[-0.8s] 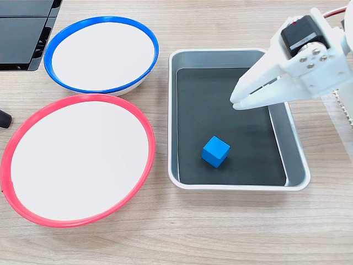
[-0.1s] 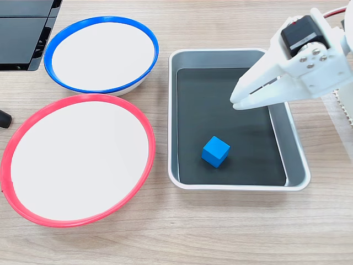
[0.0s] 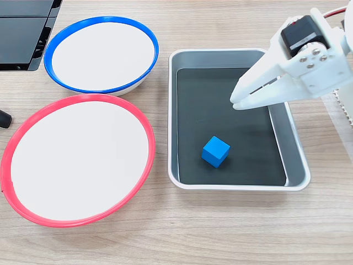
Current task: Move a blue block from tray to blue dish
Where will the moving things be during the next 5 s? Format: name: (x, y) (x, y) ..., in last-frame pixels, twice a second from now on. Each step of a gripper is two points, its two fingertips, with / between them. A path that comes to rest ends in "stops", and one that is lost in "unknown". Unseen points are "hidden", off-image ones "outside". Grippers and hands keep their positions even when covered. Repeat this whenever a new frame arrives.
blue block: (216, 152) (216, 152) (216, 152) (216, 152) (216, 152) (229, 144) (242, 135) (194, 87) (119, 31) (108, 49) (104, 59)
white robot gripper: (231, 101)/(234, 107) (231, 101)/(234, 107) (215, 52)/(217, 57) (220, 122)/(250, 104) (215, 166)/(240, 140) (224, 157)/(245, 135) (233, 148)/(251, 130) (181, 95)/(201, 82) (105, 33)/(130, 24) (97, 49)/(119, 41) outside

